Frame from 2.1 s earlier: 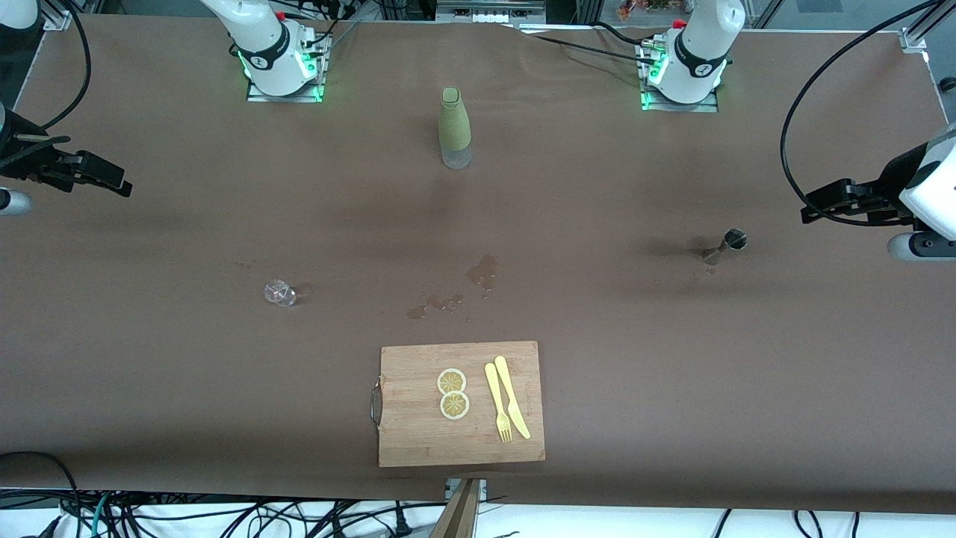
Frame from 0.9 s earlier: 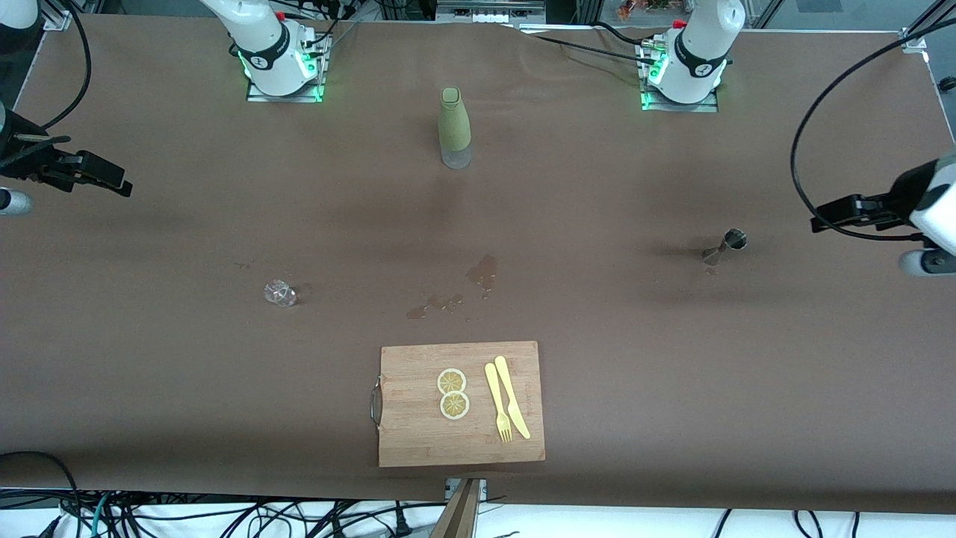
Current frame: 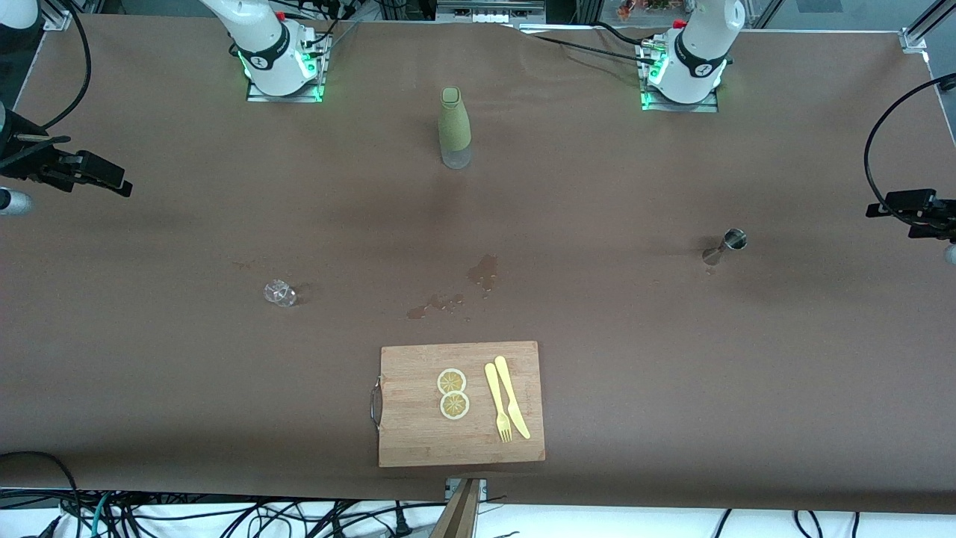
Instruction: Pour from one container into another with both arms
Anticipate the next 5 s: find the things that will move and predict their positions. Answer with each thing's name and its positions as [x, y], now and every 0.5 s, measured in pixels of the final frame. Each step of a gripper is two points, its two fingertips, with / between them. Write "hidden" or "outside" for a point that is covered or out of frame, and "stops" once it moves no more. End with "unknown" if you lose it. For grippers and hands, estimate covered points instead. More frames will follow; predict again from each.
robot's left gripper: [869, 212]/[909, 230] [866, 202]/[879, 235] [842, 204]/[841, 243] [805, 216]/[805, 256] [758, 232]/[761, 270] [738, 239]/[740, 276] [727, 239]/[727, 276] [725, 237]/[726, 274] stops
robot's right gripper: [73, 187]/[126, 192] [84, 192]/[136, 194] [116, 225]/[155, 206] [153, 255]/[170, 221] [195, 290]/[200, 248] [235, 320]/[236, 279] [277, 312]/[271, 274] [294, 305]/[286, 269] [300, 300]/[295, 276] [300, 289]/[300, 284] [304, 285]/[303, 280]

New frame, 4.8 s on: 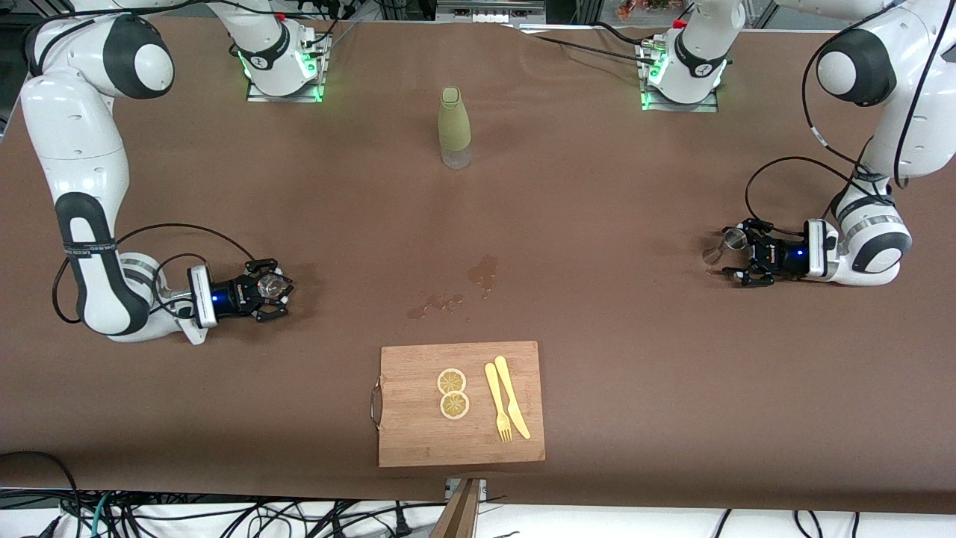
small clear glass: [273, 287] [296, 292] [315, 296] [326, 301] [340, 309] [371, 316] [429, 309] [477, 290] [503, 282] stops
metal jigger: [726, 247] [726, 247] [726, 247] [726, 247] [722, 250] [703, 260] [650, 278] [596, 290] [555, 291] [530, 287] [523, 284]
robot's left gripper: [724, 232]/[724, 269] [719, 235]/[718, 263] [718, 237]/[717, 255] [717, 243]/[716, 251] [715, 247]/[715, 255] [695, 258]/[695, 266] [641, 280]/[641, 289] [585, 293]/[585, 302] [546, 291]/[546, 300] [522, 285]/[522, 294] [517, 283]/[516, 292]
robot's right gripper: [300, 284]/[299, 279] [324, 288]/[322, 282] [344, 290]/[343, 285] [351, 295]/[350, 289] [368, 305]/[367, 299] [400, 320]/[400, 313] [458, 317]/[459, 311] [506, 303]/[508, 297] [526, 294]/[528, 288] [522, 301]/[523, 296] [513, 309]/[514, 304]

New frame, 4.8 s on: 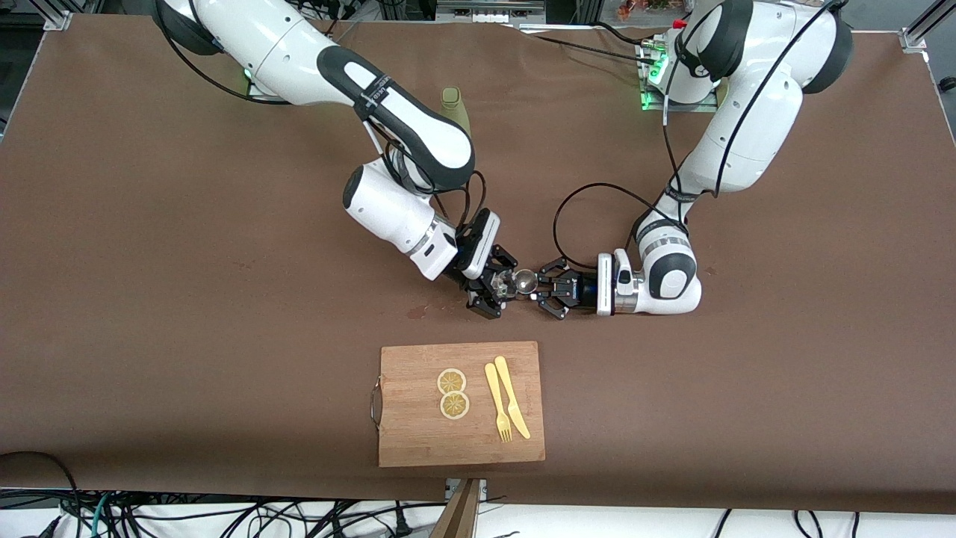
small clear glass: [506, 284] [504, 285] [502, 285] [500, 287] [497, 290] [496, 291] [492, 291] [493, 290] [465, 298] [434, 306] [371, 316]
metal jigger: [524, 284] [521, 284] [517, 284] [516, 284] [514, 285] [514, 285] [514, 285] [514, 285] [542, 294] [572, 304] [630, 299]
robot's left gripper: [518, 283]/[518, 292] [514, 283]/[514, 292] [512, 284]/[512, 293] [510, 285]/[509, 294] [509, 285]/[509, 294] [509, 285]/[509, 294] [509, 285]/[509, 294] [509, 286]/[508, 295] [513, 290]/[513, 299] [557, 305]/[557, 314] [623, 301]/[624, 310]
robot's right gripper: [518, 305]/[520, 299] [514, 306]/[515, 301] [514, 306]/[514, 301] [516, 303]/[515, 300] [515, 307]/[514, 304] [516, 307]/[514, 305] [513, 309]/[511, 306] [509, 307]/[508, 304] [505, 305]/[506, 300] [472, 318]/[473, 312] [403, 330]/[405, 324]

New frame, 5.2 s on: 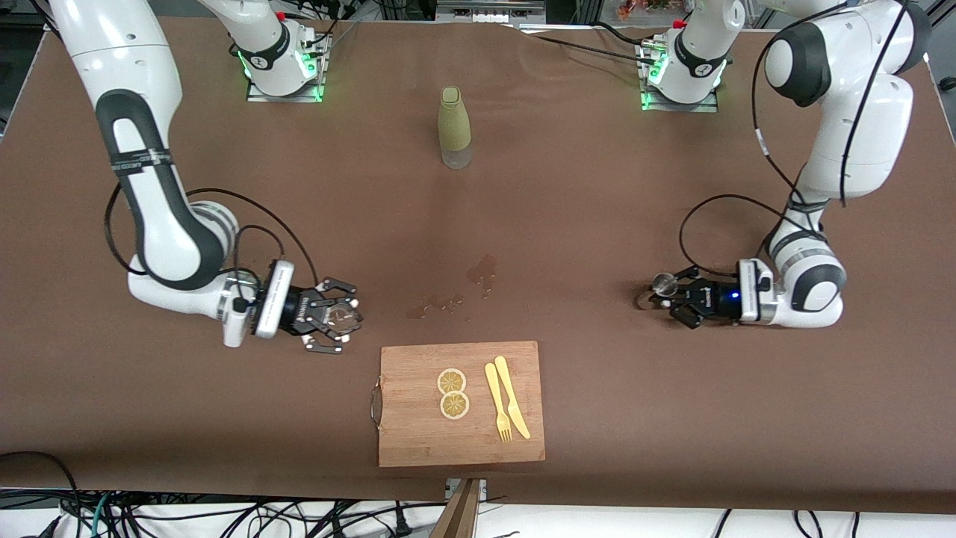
small clear glass: [341, 315] [293, 311] [275, 299] [278, 294] stops
metal jigger: [657, 290] [710, 268] [730, 255] stops
robot's left gripper: [649, 290]/[649, 299] [713, 265]/[714, 274] [722, 254]/[723, 263] [719, 252]/[719, 260] [719, 250]/[720, 265] [737, 251]/[741, 288] [781, 256]/[781, 294] [813, 263]/[820, 295] [810, 274]/[827, 299] [805, 265]/[838, 291] [849, 249]/[898, 281]
robot's right gripper: [370, 329]/[371, 323] [307, 335]/[310, 329] [299, 308]/[300, 303] [305, 305]/[306, 300] [305, 308]/[308, 293] [287, 317]/[297, 279] [276, 308]/[284, 271] [250, 296]/[259, 259] [190, 268]/[202, 230] [135, 234]/[160, 204] [96, 201]/[141, 182]

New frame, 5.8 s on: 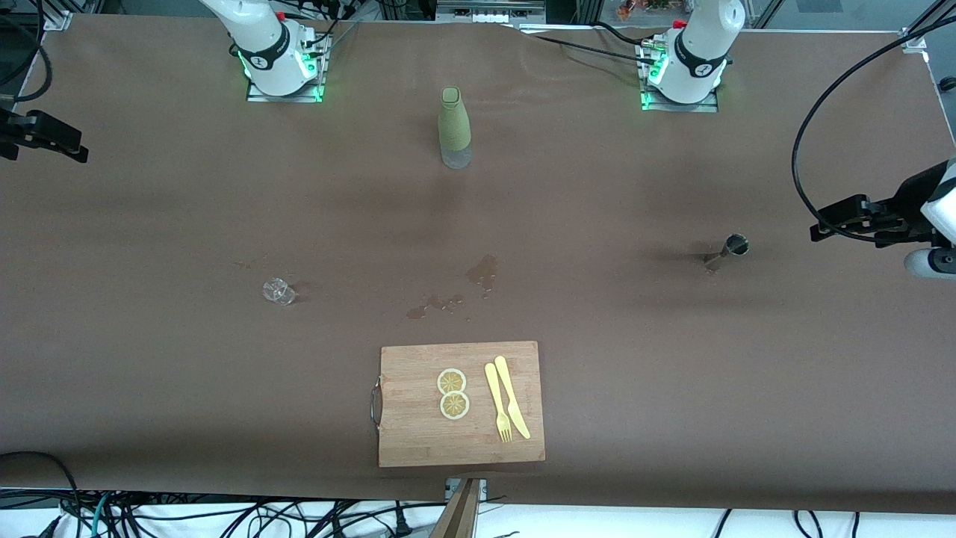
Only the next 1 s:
robot's left gripper: [814, 234]/[873, 239] [825, 212]/[889, 216] [825, 216]/[888, 215]
robot's right gripper: [18, 154]/[82, 158] [54, 189]/[109, 196] [77, 194]/[132, 198]

